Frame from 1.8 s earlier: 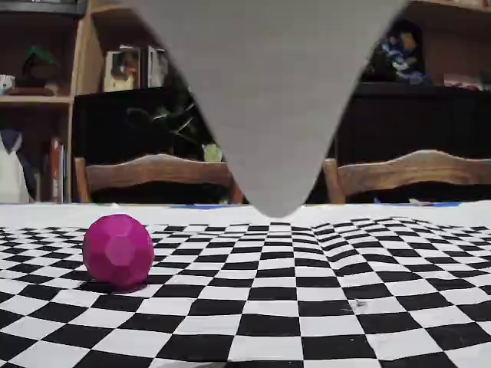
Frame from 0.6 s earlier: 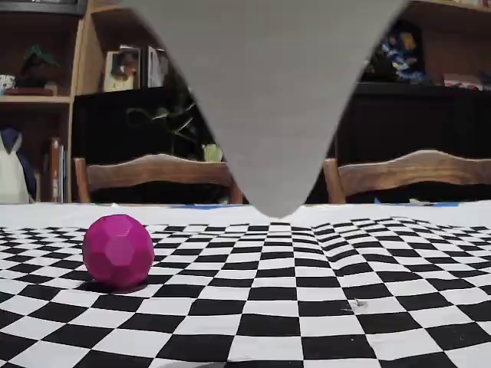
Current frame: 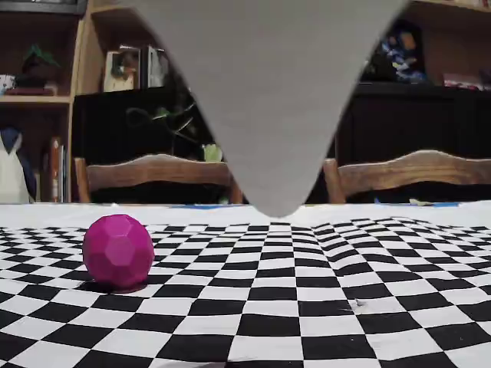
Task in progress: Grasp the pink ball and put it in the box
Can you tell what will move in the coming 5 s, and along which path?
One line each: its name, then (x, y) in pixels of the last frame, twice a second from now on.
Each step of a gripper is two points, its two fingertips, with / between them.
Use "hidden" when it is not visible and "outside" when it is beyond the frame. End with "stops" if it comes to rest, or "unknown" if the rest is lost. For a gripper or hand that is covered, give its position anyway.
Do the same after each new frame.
pink faceted ball: (118, 251) (118, 251) (118, 251) (118, 251) (117, 251) (115, 251) (112, 251) (109, 251) stops
white robot gripper: (275, 212)/(277, 215) (275, 212)/(277, 215) (275, 212)/(277, 215) (275, 212)/(277, 215) (275, 208)/(277, 211) (275, 200)/(277, 203) (280, 142)/(284, 145) (286, 71)/(293, 75) (292, 14)/(301, 19) outside outside

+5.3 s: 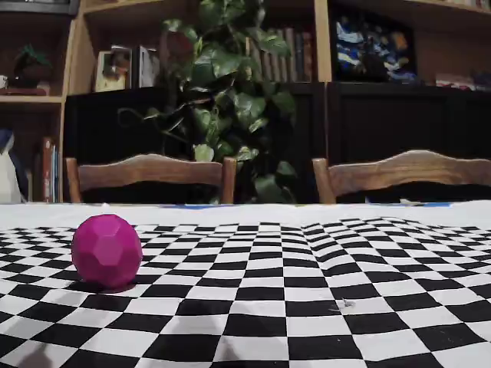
pink faceted ball: (107, 251) (135, 251) (165, 251) (197, 250) (228, 250) (235, 250) (240, 250) (248, 250) stops
white robot gripper: outside outside outside outside outside outside outside (168, 52)/(304, 53) (162, 53)/(303, 53) (160, 62)/(302, 63) (161, 76)/(302, 78)

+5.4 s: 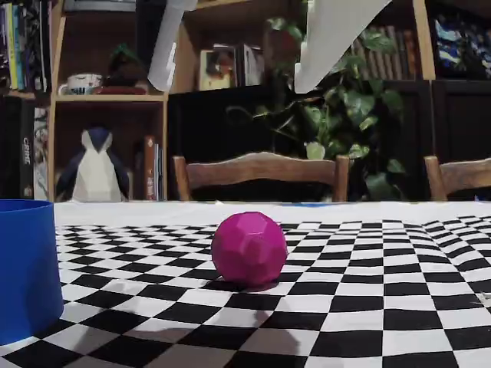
pink faceted ball: (249, 249) (236, 249) (228, 249) (228, 249) (228, 249) (231, 249) (234, 249) stops
white robot gripper: (162, 88)/(301, 90) (163, 116)/(301, 119) (164, 138)/(301, 141) (166, 148)/(300, 151) (168, 158)/(299, 162) (171, 172)/(298, 175) (174, 186)/(297, 190) (176, 198)/(296, 202) (178, 204)/(296, 208) (179, 211)/(295, 215) (181, 219)/(295, 223)

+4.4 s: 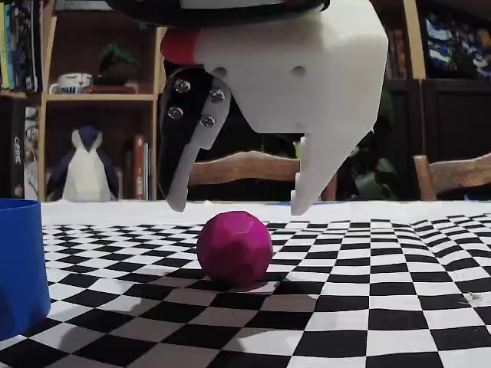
pink faceted ball: (235, 248) (235, 248) (235, 248) (235, 248) (235, 248) (235, 248) (235, 248) (235, 248) (244, 247) (253, 246) (261, 241)
white robot gripper: (179, 209)/(295, 213) (180, 217)/(295, 221) (182, 225)/(295, 229) (183, 234)/(295, 238) (184, 242)/(295, 246) (185, 250)/(295, 254) (185, 253)/(295, 257) (185, 256)/(295, 261) (198, 260)/(296, 264) (211, 265)/(297, 267) (222, 264)/(298, 265)

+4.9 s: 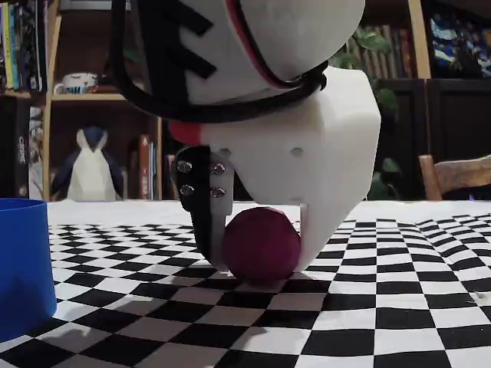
pink faceted ball: (261, 245) (261, 221) (260, 186) (259, 145) (259, 111) (259, 108) (259, 106) (258, 99) (258, 91) (258, 82) (259, 84)
white robot gripper: (222, 268)/(298, 270) (222, 245)/(297, 246) (221, 212)/(297, 213) (219, 172)/(297, 173) (218, 141)/(298, 142) (217, 140)/(298, 140) (217, 138)/(298, 138) (217, 131)/(299, 131) (216, 123)/(299, 123) (216, 115)/(299, 115) (215, 118)/(301, 118)

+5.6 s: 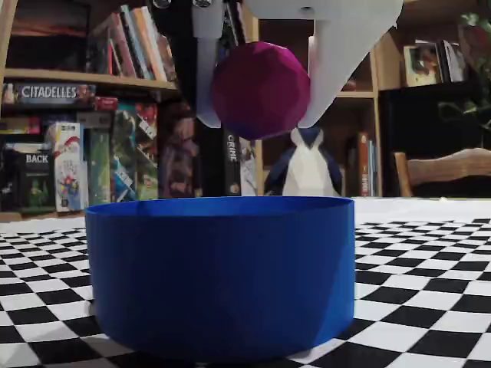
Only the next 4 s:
white robot gripper: (215, 125)/(304, 126) (213, 121)/(303, 121) (212, 123)/(303, 124) (212, 129)/(304, 130) (217, 126)/(304, 127) (244, 82)/(301, 85) (271, 39)/(297, 42) (284, 18)/(290, 21) (276, 27)/(280, 30)

